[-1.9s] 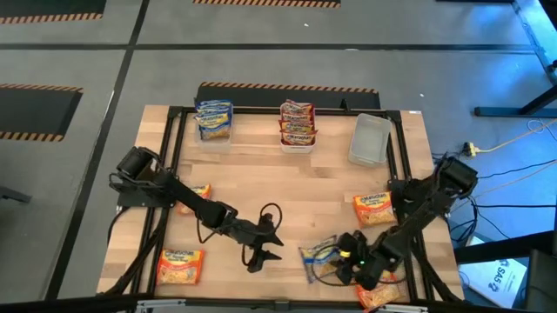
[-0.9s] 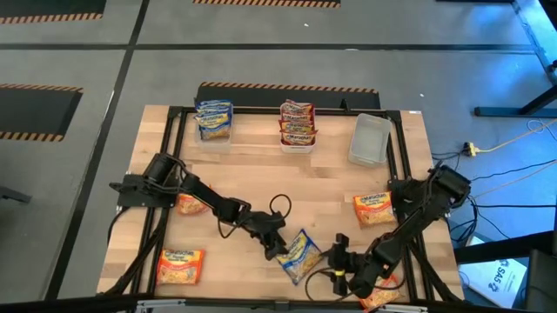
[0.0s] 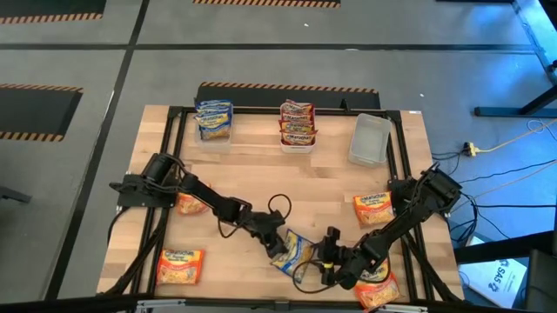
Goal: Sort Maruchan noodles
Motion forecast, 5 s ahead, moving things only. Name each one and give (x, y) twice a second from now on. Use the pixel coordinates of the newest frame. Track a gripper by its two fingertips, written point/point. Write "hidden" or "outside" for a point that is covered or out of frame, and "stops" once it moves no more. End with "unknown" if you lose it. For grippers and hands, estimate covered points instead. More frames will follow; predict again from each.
blue noodle packet: (294, 255) (295, 257) (296, 257) (295, 257) (286, 248) (271, 232) (257, 216) (254, 214) (258, 220) stops
robot's left gripper: (280, 245)/(284, 252) (277, 252)/(282, 258) (283, 253)/(287, 259) (287, 254)/(287, 254) (284, 255)/(284, 255) (266, 238)/(266, 238) (246, 213)/(246, 213) (247, 219)/(247, 219) (252, 219)/(252, 219) (255, 215)/(255, 215) (250, 205)/(249, 214)
robot's right gripper: (309, 262)/(311, 247) (306, 264)/(308, 249) (303, 265)/(305, 250) (300, 262)/(302, 248) (305, 266)/(307, 251) (306, 258)/(309, 242) (293, 232)/(297, 218) (278, 216)/(280, 203) (269, 221)/(268, 208) (263, 226)/(261, 218) (264, 221)/(264, 220)

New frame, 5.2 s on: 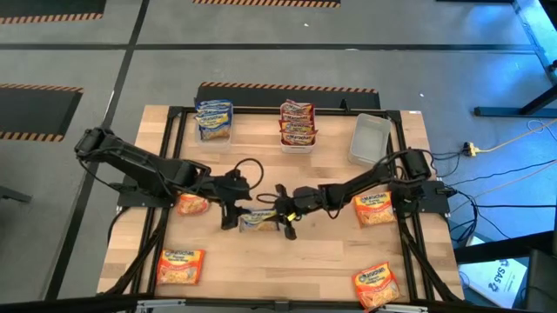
blue noodle packet: (259, 221) (258, 223) (256, 223) (255, 223) (253, 223) (252, 223) (234, 186) (217, 154) (212, 136) stops
robot's left gripper: (251, 200)/(251, 212) (251, 215)/(250, 229) (251, 217)/(250, 231) (247, 214)/(247, 228) (247, 218)/(247, 227) (244, 219)/(244, 225) (228, 196)/(228, 201) (213, 149)/(213, 153) (206, 128)/(207, 133) (212, 131)/(212, 135) (215, 132)/(216, 136)
robot's right gripper: (262, 221)/(262, 220) (258, 222)/(258, 221) (255, 223)/(255, 221) (253, 224)/(253, 223) (252, 221)/(252, 219) (261, 222)/(260, 211) (281, 228)/(280, 217) stops

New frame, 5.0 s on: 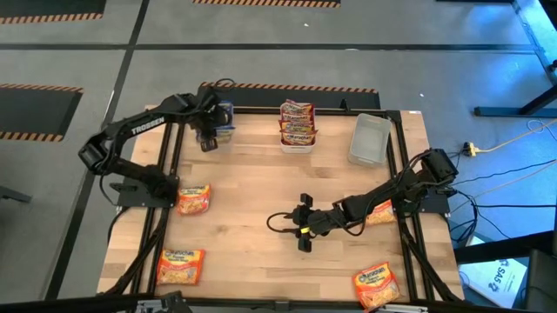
orange noodle packet: (375, 209) (375, 209) (375, 209) (375, 209) (375, 209) (375, 209) (375, 209) (347, 216) (307, 213) (298, 210) (297, 209)
robot's left gripper: (215, 132)/(216, 136) (209, 133)/(210, 137) (204, 127)/(207, 136) (211, 122)/(215, 131) (236, 147)/(238, 156) (262, 182)/(262, 192) (267, 200)/(266, 210) (272, 203)/(271, 213) (276, 208)/(276, 217) (286, 218)/(286, 228) (285, 217)/(285, 227)
robot's right gripper: (283, 229)/(284, 219) (283, 230)/(284, 219) (283, 230)/(284, 219) (283, 230)/(284, 219) (286, 227)/(287, 217) (330, 218)/(331, 208) (375, 217)/(380, 209) (352, 225)/(355, 217) (310, 222)/(313, 213) (317, 206)/(321, 197) (311, 202)/(317, 193)

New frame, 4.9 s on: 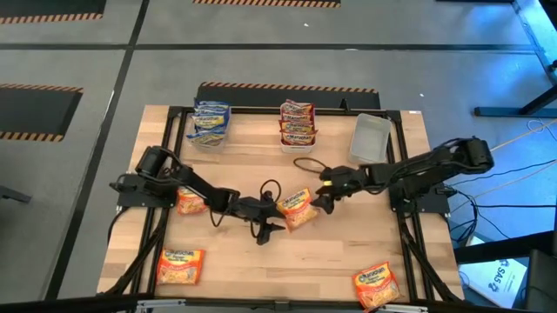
orange noodle packet: (298, 209) (297, 212) (299, 216) (299, 213) (299, 211) (298, 208) (297, 204) (298, 201) (293, 202) (290, 203) (282, 201)
robot's left gripper: (286, 218)/(285, 228) (283, 214)/(284, 224) (283, 213)/(284, 222) (283, 213)/(284, 222) (284, 213)/(284, 222) (276, 214)/(276, 224) (276, 201)/(274, 210) (278, 203)/(276, 212) (280, 195)/(278, 207) (279, 203)/(275, 215) (279, 202)/(276, 213)
robot's right gripper: (310, 204)/(316, 194) (306, 209)/(311, 201) (310, 219)/(312, 213) (303, 218)/(307, 210) (302, 213)/(305, 208) (302, 211)/(303, 207) (302, 207)/(302, 202) (303, 206)/(303, 200) (301, 208)/(301, 202) (293, 206)/(294, 200) (285, 207)/(286, 200)

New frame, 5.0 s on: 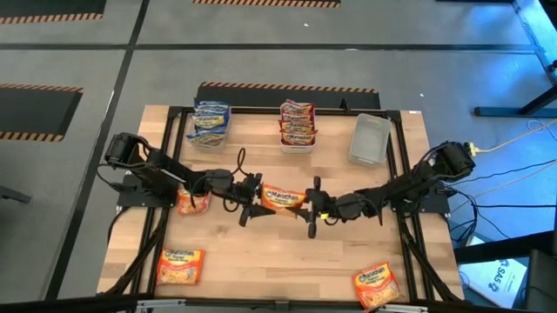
orange noodle packet: (282, 201) (281, 203) (278, 207) (278, 206) (281, 203) (301, 187) (321, 172) (341, 157) (361, 143) (366, 136) (361, 133)
robot's right gripper: (285, 207)/(286, 200) (289, 217)/(289, 203) (283, 213)/(284, 199) (274, 212)/(277, 198) (274, 213)/(275, 202) (282, 206)/(283, 199) (333, 161)/(336, 154) (366, 140)/(370, 135) (364, 134)/(368, 130) (351, 136)/(353, 131) (352, 125)/(354, 120)

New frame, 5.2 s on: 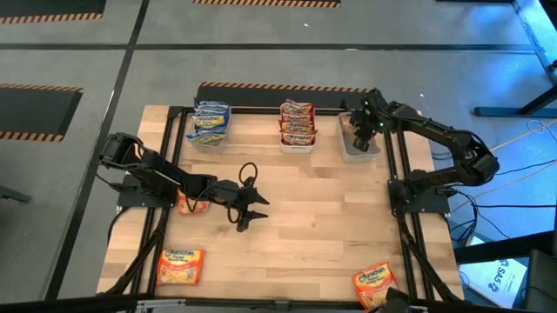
orange noodle packet: (359, 132) (351, 133) (347, 126) (349, 119) (351, 117) stops
orange noodle packet: (376, 286) (376, 286) (376, 286) (376, 286) (376, 286) (376, 286) (376, 286) (376, 286) (376, 286) (371, 282) (362, 276)
clear plastic container: (358, 137) (350, 138) (346, 137) (347, 134) stops
robot's left gripper: (269, 205)/(268, 216) (270, 204)/(269, 216) (270, 205)/(269, 216) (270, 204)/(269, 216) (270, 204)/(269, 216) (270, 205)/(269, 216) (270, 205)/(269, 216) (268, 216)/(266, 228) (263, 232)/(260, 244) stops
robot's right gripper: (354, 134)/(356, 130) (345, 145)/(346, 140) (341, 127)/(342, 122) (342, 124)/(344, 119) (346, 120)/(351, 111) (354, 114)/(360, 104) (344, 128)/(350, 118) (324, 195)/(327, 183) (340, 261)/(343, 248) (364, 284)/(372, 275) (371, 290)/(378, 280)

